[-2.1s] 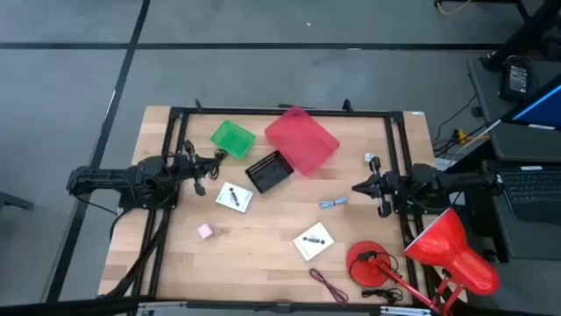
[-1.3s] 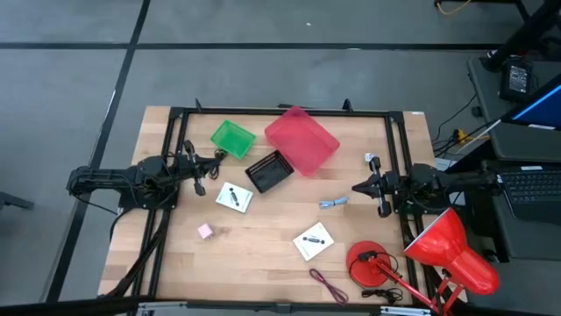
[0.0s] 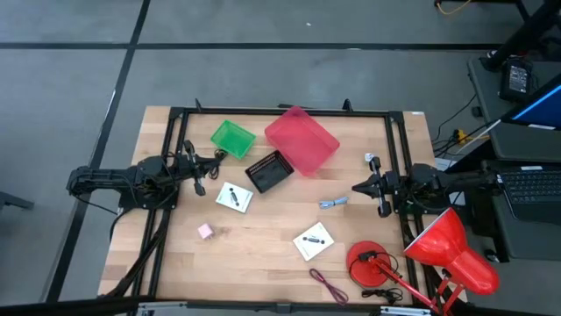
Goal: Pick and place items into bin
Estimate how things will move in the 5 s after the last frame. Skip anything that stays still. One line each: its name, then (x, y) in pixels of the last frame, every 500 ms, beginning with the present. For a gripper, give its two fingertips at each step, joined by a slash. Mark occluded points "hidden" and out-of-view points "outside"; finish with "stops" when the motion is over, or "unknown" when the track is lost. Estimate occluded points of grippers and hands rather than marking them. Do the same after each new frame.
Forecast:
robot's right gripper: (353, 188)/(353, 188) (353, 188)/(353, 188) (353, 188)/(353, 188) (353, 188)/(353, 188) (353, 188)/(353, 188) (353, 188)/(353, 188) (354, 187)/(354, 187) (352, 178)/(352, 178) (348, 157)/(348, 157) (343, 154)/(343, 154) (343, 155)/(343, 155)

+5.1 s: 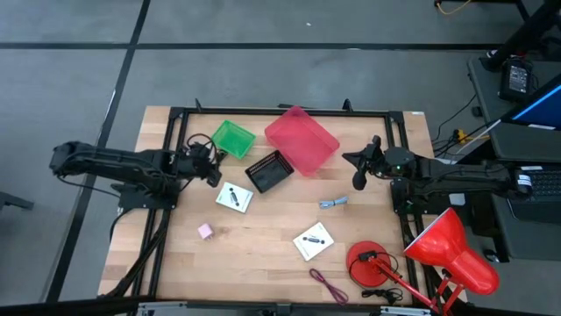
black coiled cable: (216, 164) (216, 164) hidden hidden hidden (218, 159) (223, 149) (228, 138) (232, 134) stops
robot's left gripper: (210, 160)/(217, 165) (207, 160)/(216, 164) (211, 166)/(219, 170) (212, 167)/(219, 172) (213, 171)/(214, 171) (210, 172)/(210, 172) (224, 159)/(224, 159) (226, 149)/(226, 149) (229, 136)/(229, 137) stops

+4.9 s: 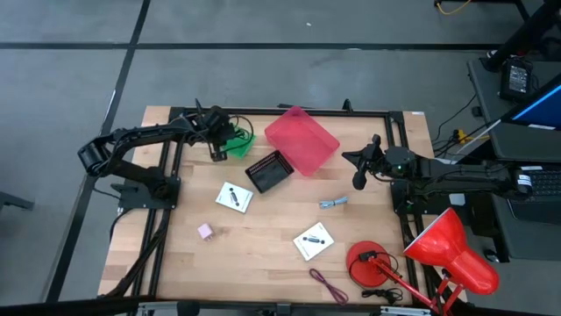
robot's left gripper: (227, 139)/(227, 139) (227, 138)/(227, 139) (226, 134)/(226, 137) (232, 129)/(232, 132) (238, 139)/(238, 139) (239, 162)/(239, 163) (235, 182)/(235, 182) (230, 198)/(230, 198) (220, 198)/(220, 198) stops
robot's right gripper: (343, 154)/(343, 154) (343, 154)/(343, 154) (343, 154)/(343, 154) (343, 154)/(343, 154) (343, 153)/(343, 153) (341, 154)/(341, 154) (332, 164)/(332, 164) (322, 178)/(322, 178) (308, 189)/(308, 189) (289, 194)/(289, 194) (288, 195)/(288, 195)

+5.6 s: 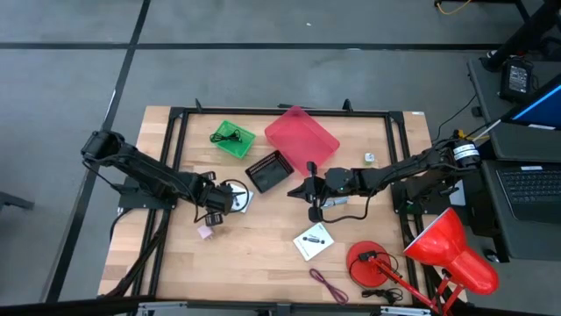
robot's right gripper: (288, 195)/(288, 195) (288, 195)/(288, 195) (288, 197)/(288, 197) (288, 197)/(288, 197) (280, 203)/(280, 200) (261, 205)/(259, 197) (251, 209)/(248, 201) (251, 203)/(248, 195) (248, 201)/(245, 193) (247, 198)/(246, 196) (248, 200)/(248, 199)

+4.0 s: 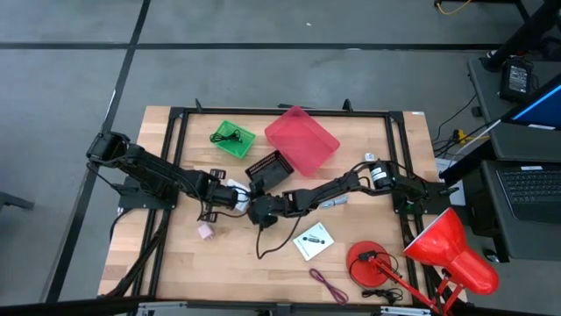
white adapter box: (238, 196) (238, 196) (238, 196) (241, 193) (258, 187) (275, 178) (287, 157) (293, 136) (295, 132) (298, 136) (298, 138)
robot's left gripper: (221, 199)/(221, 199) (222, 198)/(222, 198) (225, 196)/(225, 196) (225, 192)/(225, 192) (226, 192)/(226, 192) (237, 204)/(236, 204) (240, 208)/(240, 208) (240, 205)/(240, 205) (238, 202)/(238, 202) stops
robot's right gripper: (248, 201)/(245, 193) (247, 198)/(246, 196) (248, 200)/(248, 199) (249, 200)/(249, 199) (268, 194)/(268, 193) (288, 188)/(289, 188) (294, 163)/(294, 163) (298, 139)/(299, 138) (303, 138)/(303, 137) (302, 139)/(302, 135) (303, 136)/(304, 131)

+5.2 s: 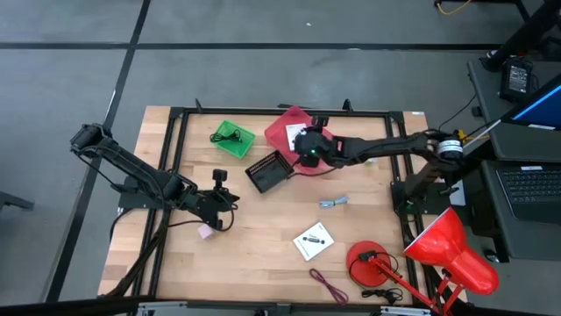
robot's left gripper: (239, 197)/(239, 198) (239, 201)/(239, 201) (241, 199)/(241, 199) (249, 191)/(249, 191) (250, 180)/(250, 180) (247, 168)/(247, 168) stops
robot's right gripper: (302, 134)/(304, 129) (306, 158)/(308, 153) (319, 163)/(319, 163) (327, 170)/(328, 168) (330, 173)/(331, 172) (337, 163)/(338, 161) (348, 163)/(357, 156) (359, 157)/(373, 150) (361, 163)/(376, 159) (363, 161)/(377, 158) (362, 158)/(377, 157)

